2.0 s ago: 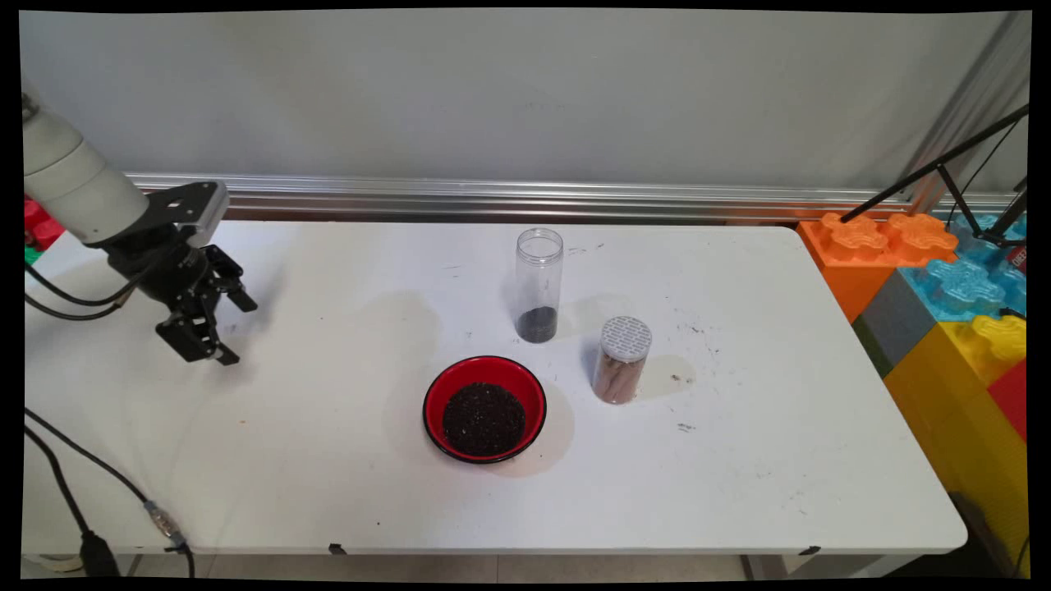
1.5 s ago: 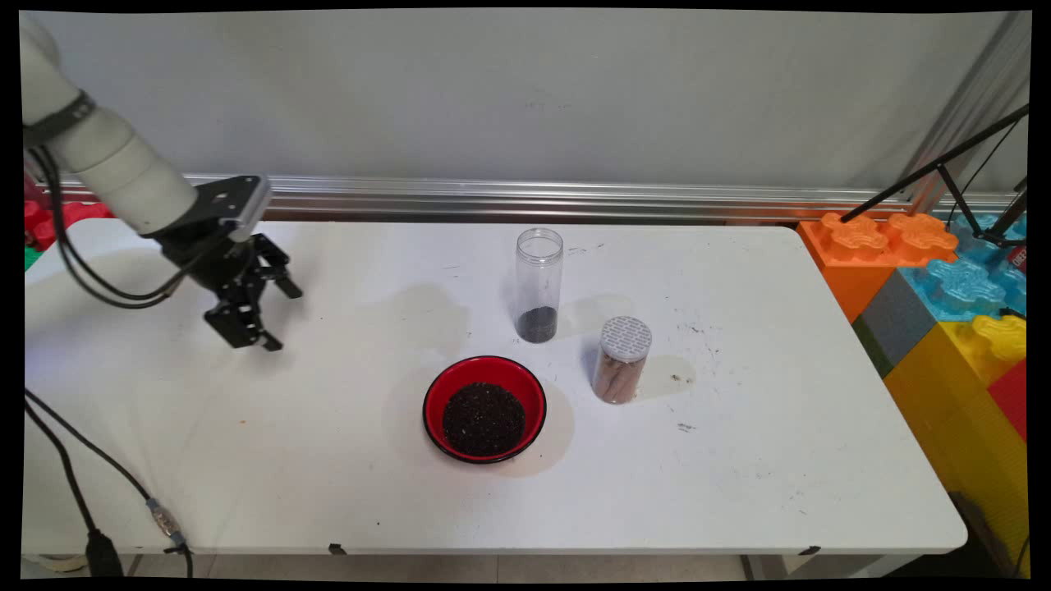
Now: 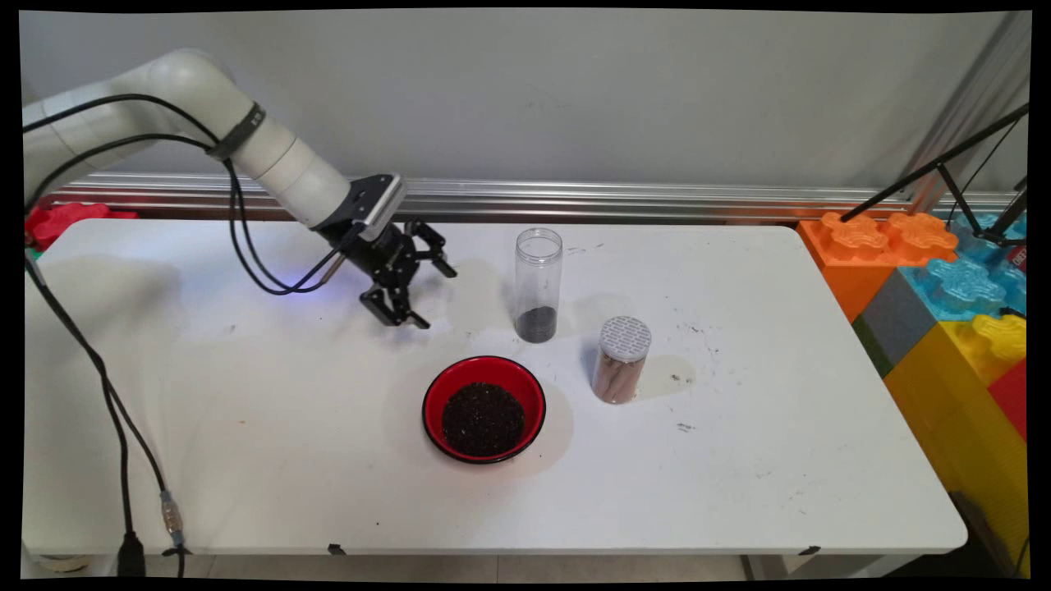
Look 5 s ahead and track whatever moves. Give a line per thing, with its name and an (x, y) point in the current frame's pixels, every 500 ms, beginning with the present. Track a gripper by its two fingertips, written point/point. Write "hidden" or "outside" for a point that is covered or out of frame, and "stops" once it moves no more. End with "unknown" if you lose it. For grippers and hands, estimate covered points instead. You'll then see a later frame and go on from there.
black two-finger gripper: (427, 327)/(453, 274) (453, 315)/(476, 264) (470, 309)/(490, 258) (483, 303)/(500, 254) (500, 298)/(515, 251) (516, 293)/(530, 248) (531, 290)/(542, 247) (538, 292)/(548, 249) (546, 295)/(554, 252) stops

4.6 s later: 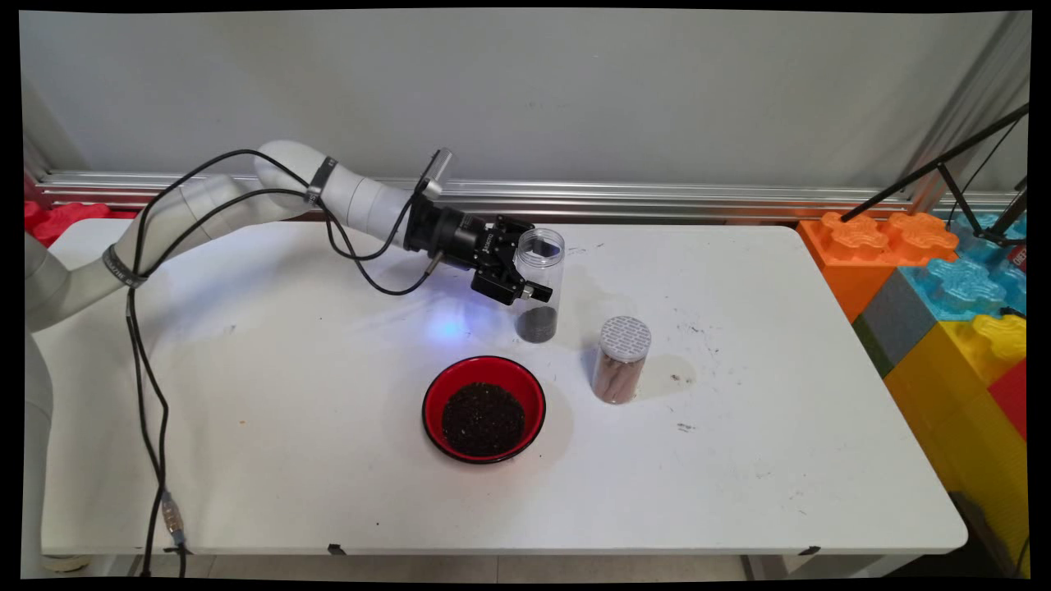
clear plastic jar: (537, 286) (537, 286) (537, 286) (537, 286) (537, 286) (537, 286) (537, 286) (537, 287) (536, 279) (534, 258) (532, 238)
black two-finger gripper: (550, 295)/(557, 253) (548, 292)/(553, 248) (542, 291)/(549, 246) (542, 293)/(549, 249) (544, 295)/(549, 251) (545, 295)/(550, 250) (549, 294)/(552, 250) (553, 290)/(553, 253) (555, 278)/(553, 246) (553, 255)/(552, 224) (552, 232)/(551, 202)

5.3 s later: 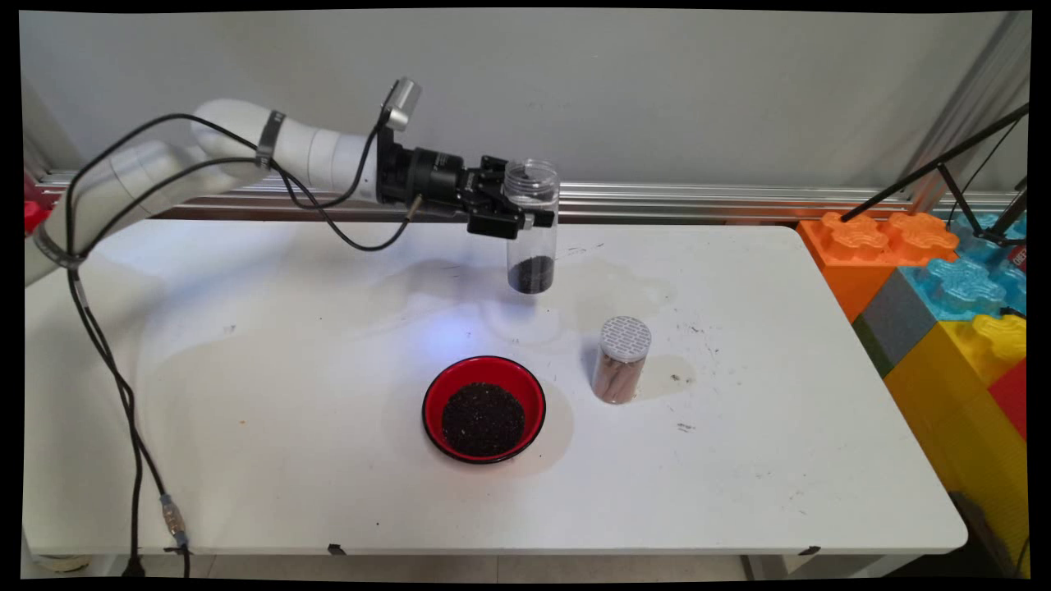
clear plastic jar: (530, 227) (522, 207) (512, 194) (499, 206) (491, 229) (486, 253) (481, 276) (478, 296) (478, 303) stops
black two-finger gripper: (552, 220)/(550, 190) (545, 202)/(542, 171) (536, 190)/(533, 158) (522, 208)/(521, 170) (512, 241)/(512, 196) (505, 276)/(511, 227) (496, 307)/(512, 258) (489, 330)/(512, 283) (486, 333)/(513, 293) (487, 339)/(516, 304) (488, 339)/(517, 307)

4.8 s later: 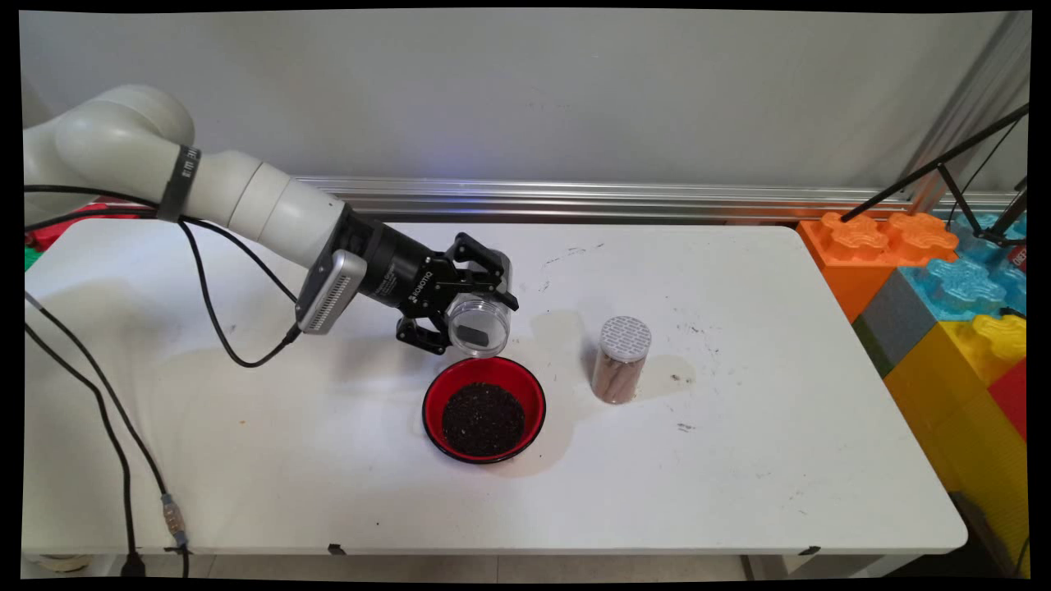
clear plastic jar: (481, 305) (483, 302) (484, 295) (490, 288) (497, 282) (506, 275) (508, 271) stops
black two-finger gripper: (488, 340)/(517, 307) (488, 338)/(517, 307) (486, 331)/(516, 303) (491, 325)/(523, 299) (499, 321)/(528, 295) (509, 315)/(535, 292) (512, 310)/(537, 291) stops

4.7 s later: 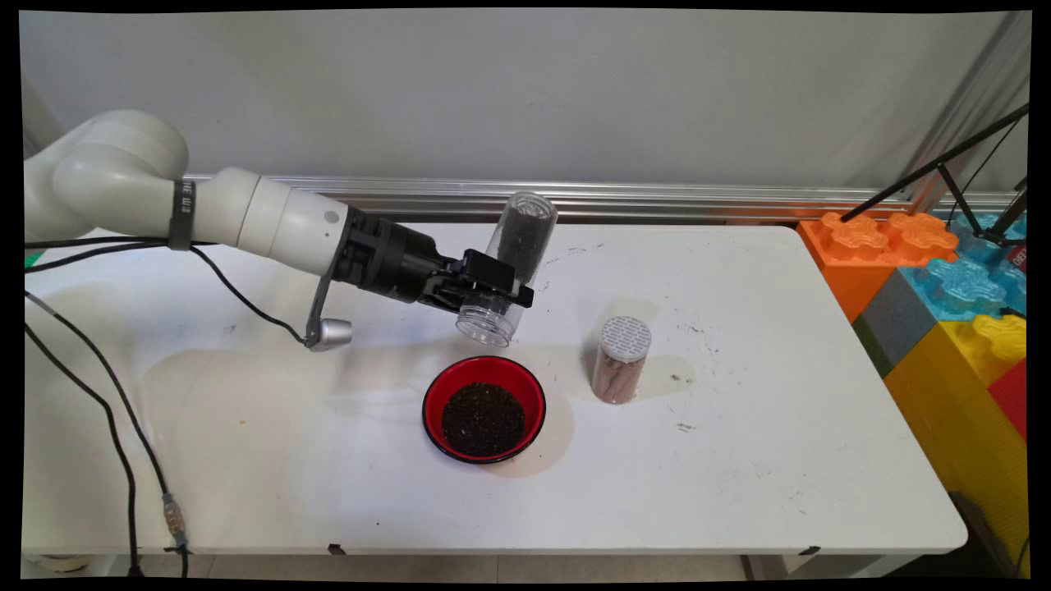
clear plastic jar: (507, 269) (512, 265) (517, 261) (521, 256) (524, 250) stops
black two-finger gripper: (509, 309)/(532, 299) (514, 305)/(537, 295) (519, 302)/(542, 292) (523, 297)/(546, 288) (524, 291)/(547, 283) stops

